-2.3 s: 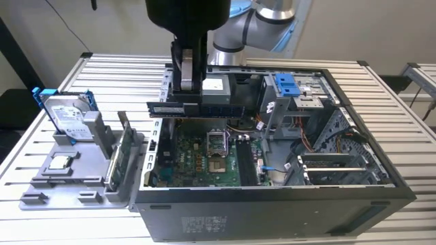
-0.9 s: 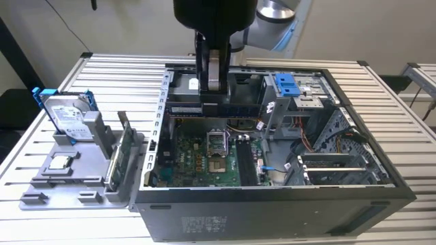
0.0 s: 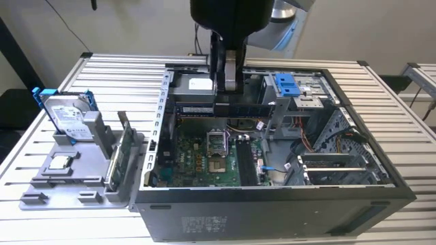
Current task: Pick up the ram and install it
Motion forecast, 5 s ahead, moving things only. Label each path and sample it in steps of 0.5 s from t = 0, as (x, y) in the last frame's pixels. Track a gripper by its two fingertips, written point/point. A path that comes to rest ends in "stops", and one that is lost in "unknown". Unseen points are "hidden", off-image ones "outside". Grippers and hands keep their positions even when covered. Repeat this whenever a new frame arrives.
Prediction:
RAM stick: (225, 111) (231, 111) (236, 111) (243, 111) (248, 111) (253, 111) (257, 111) (260, 111) (263, 111) stops
gripper: (221, 110)/(221, 113) (226, 110)/(226, 112) (232, 110)/(232, 112) (238, 110)/(238, 112) (243, 110)/(243, 112) (247, 110)/(248, 112) (251, 110)/(251, 112) (254, 110)/(255, 112) (257, 110)/(257, 112) stops

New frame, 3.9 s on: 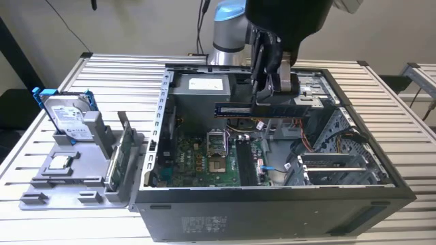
RAM stick: (263, 111) (265, 111) (266, 111) (268, 110) (269, 110) (268, 107) (266, 101) (264, 95) (264, 89) (265, 86) (266, 83)
gripper: (256, 110)/(257, 112) (258, 110)/(259, 112) (259, 110)/(260, 112) (260, 110)/(261, 112) (263, 110)/(264, 112) (262, 106)/(262, 108) (260, 100)/(261, 102) (258, 93)/(259, 95) (257, 88)/(258, 90) (257, 83)/(258, 85) (259, 79)/(259, 81)

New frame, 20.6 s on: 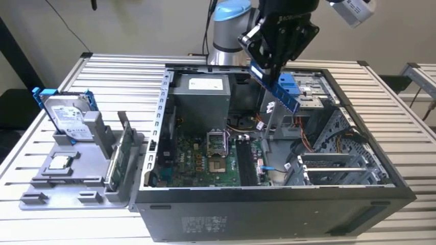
RAM stick: (273, 87) (273, 88) (273, 89) (272, 90) (272, 91) (271, 93) (270, 95) (269, 97) (269, 100) (268, 104) (267, 108)
gripper: (269, 83)/(267, 84) (269, 84)/(267, 85) (270, 85)/(267, 86) (270, 86)/(267, 86) (270, 86)/(267, 87) (269, 87)/(267, 88) (269, 89)/(267, 89) (268, 90)/(266, 90) (268, 93)/(266, 93) (267, 97)/(265, 97) (267, 101)/(264, 101)

